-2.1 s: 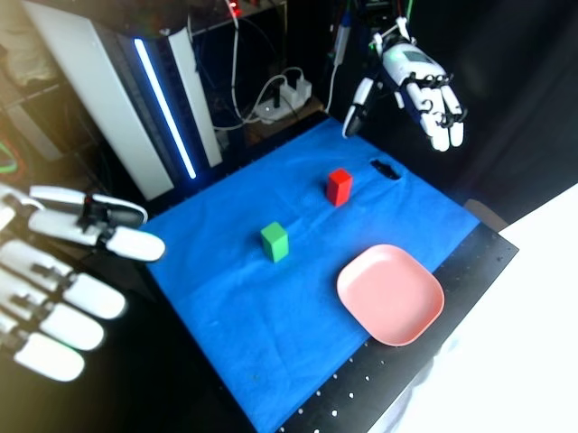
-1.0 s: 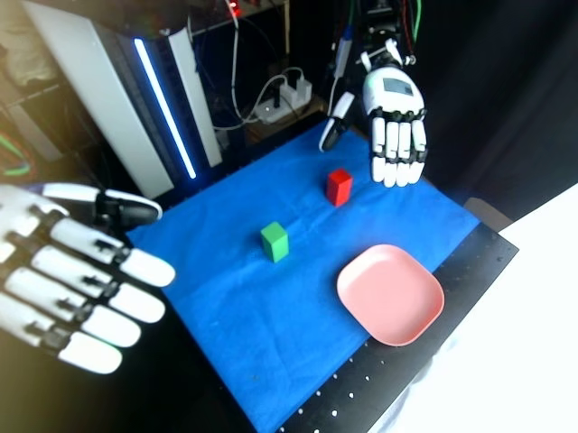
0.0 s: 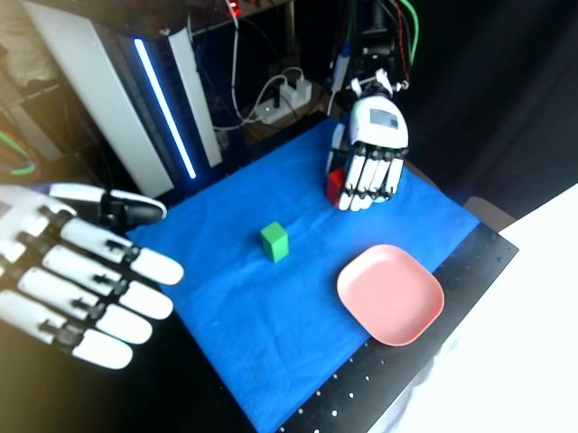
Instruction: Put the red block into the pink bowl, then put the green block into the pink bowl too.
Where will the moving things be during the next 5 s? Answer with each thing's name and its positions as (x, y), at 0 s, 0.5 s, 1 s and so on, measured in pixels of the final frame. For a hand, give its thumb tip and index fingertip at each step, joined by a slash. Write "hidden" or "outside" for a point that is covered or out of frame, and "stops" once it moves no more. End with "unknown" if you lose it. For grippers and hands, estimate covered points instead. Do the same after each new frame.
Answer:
red block: (339, 187) (349, 190) (353, 192) (377, 189) (397, 203) (407, 223) (403, 252) (402, 256) (396, 268) (387, 284) (387, 285)
left robot hand: (164, 212)/(182, 274) (165, 209)/(185, 272) (167, 208)/(189, 272) (169, 207)/(194, 269) (176, 207)/(207, 269) (185, 204)/(223, 264) (198, 197)/(244, 250) (201, 194)/(250, 243) (204, 194)/(255, 241) (208, 194)/(261, 239) (219, 198)/(276, 242)
right robot hand: (330, 175)/(343, 208) (348, 176)/(355, 204) (352, 177)/(359, 205) (376, 172)/(385, 202) (394, 183)/(406, 217) (405, 202)/(419, 238) (405, 233)/(417, 268) (404, 238)/(415, 273) (398, 246)/(419, 281) (391, 246)/(418, 282) (386, 235)/(414, 266)

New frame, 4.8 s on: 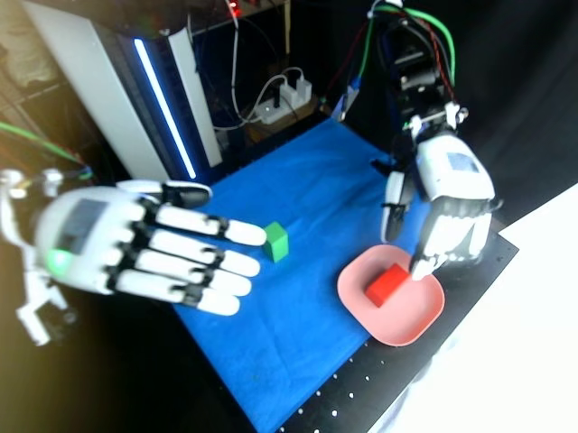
left robot hand: (210, 194)/(266, 237) (232, 204)/(293, 250) (253, 214)/(302, 255) (263, 224)/(302, 257) (266, 230)/(297, 257) (276, 229)/(303, 257) (300, 229)/(325, 258) (331, 244)/(355, 272) (357, 262)/(379, 288) (374, 273)/(397, 301) (388, 269)/(407, 297)
right robot hand: (387, 242)/(415, 276) (386, 224)/(411, 250) (390, 224)/(414, 238) (389, 224)/(410, 234) (386, 224)/(406, 234) (385, 225)/(404, 234) (381, 226)/(396, 234) (377, 226)/(391, 236) (371, 226)/(382, 236) (368, 226)/(379, 236) (366, 226)/(376, 236)

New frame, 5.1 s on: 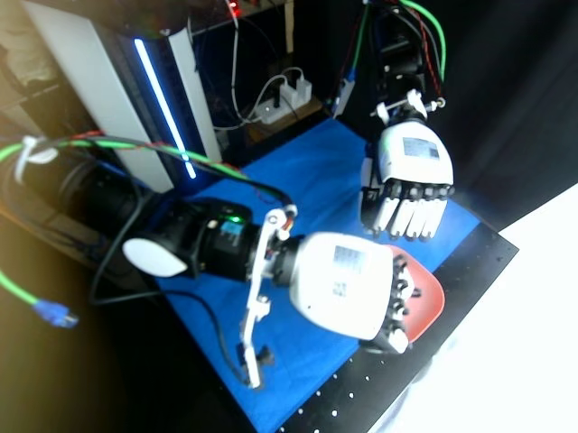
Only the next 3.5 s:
left robot hand: (390, 268)/(408, 295) (396, 262)/(420, 289) (394, 260)/(433, 289) (389, 253)/(441, 289) (379, 242)/(438, 275) (361, 221)/(435, 246) (327, 195)/(428, 208) (303, 187)/(420, 200)
right robot hand: (366, 226)/(376, 235) (364, 225)/(373, 234) (363, 225)/(371, 233) (367, 220)/(382, 232) (381, 207)/(410, 231) (390, 187)/(442, 213) (395, 156)/(478, 164) (400, 136)/(499, 131)

